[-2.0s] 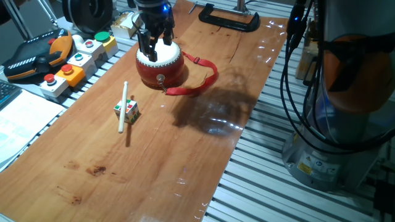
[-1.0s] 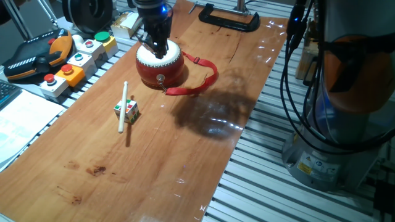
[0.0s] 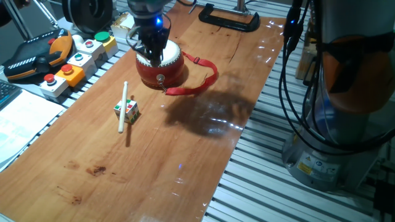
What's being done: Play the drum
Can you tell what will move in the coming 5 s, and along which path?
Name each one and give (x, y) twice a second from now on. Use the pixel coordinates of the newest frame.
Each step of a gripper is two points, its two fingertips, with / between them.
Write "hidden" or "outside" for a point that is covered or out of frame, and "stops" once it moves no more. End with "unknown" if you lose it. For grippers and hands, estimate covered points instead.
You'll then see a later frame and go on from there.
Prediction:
gripper: (157, 64)/(157, 64) (154, 69)/(154, 69) (152, 72)/(152, 72) (150, 75)/(150, 75) (149, 80)/(149, 80) (148, 84)/(148, 84) (146, 86)/(146, 86) (147, 91)/(147, 91) (148, 94)/(148, 94) stops

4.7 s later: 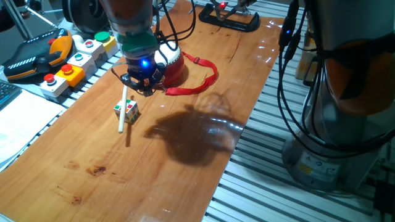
gripper: (148, 95)/(148, 95) (148, 95)/(148, 95) (148, 94)/(148, 94) (147, 95)/(147, 95) (141, 96)/(141, 96) (136, 102)/(136, 102) (131, 106)/(131, 106) (128, 108)/(128, 108) (125, 110)/(125, 110) (119, 111)/(130, 111) (117, 113)/(130, 114)

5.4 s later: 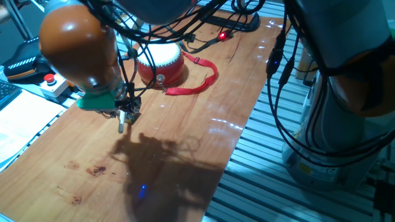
wooden drumstick: (123, 107) (123, 107) (123, 107) (123, 107) (123, 107) (123, 107) (123, 107) (123, 107) (124, 107) (126, 104) (128, 96)
gripper: (116, 115)/(129, 115) (115, 116)/(129, 116) (116, 116)/(130, 117) (116, 116)/(130, 118) (116, 118)/(130, 119) (116, 119)/(130, 120) (117, 119)/(130, 119) (117, 119)/(130, 119) (117, 119)/(129, 120) (121, 119)/(126, 119) (123, 111)/(128, 111)

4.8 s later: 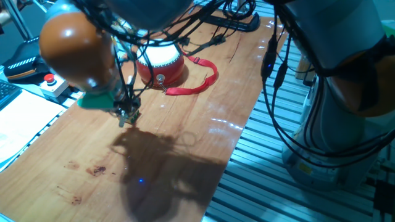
wooden drumstick: (126, 101) (131, 88) (141, 80) (146, 75) (145, 75) (143, 76) (143, 76) (143, 73) (145, 68) (147, 62) (153, 58)
gripper: (121, 116)/(126, 116) (126, 103)/(131, 103) (133, 93)/(138, 93) (143, 87)/(147, 87) (141, 88)/(146, 88) (139, 89)/(144, 89) (139, 89)/(144, 89) (139, 89)/(144, 89) (139, 89)/(144, 89) (142, 77)/(147, 77) (150, 68)/(155, 68)

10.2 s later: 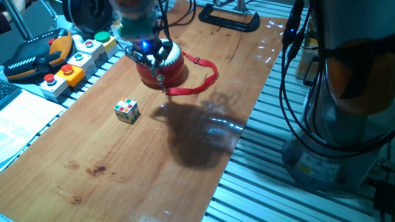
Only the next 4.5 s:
wooden drumstick: (155, 59) (155, 64) (156, 62) (156, 62) (153, 59) (148, 66) (145, 80) (143, 92) (143, 97) (144, 102)
gripper: (152, 67)/(157, 67) (152, 74)/(156, 74) (152, 70)/(157, 70) (153, 70)/(157, 69) (150, 68)/(155, 68) (145, 78)/(150, 77) (141, 92)/(146, 91) (140, 105)/(145, 105) (141, 111)/(145, 111) (142, 117)/(146, 117)

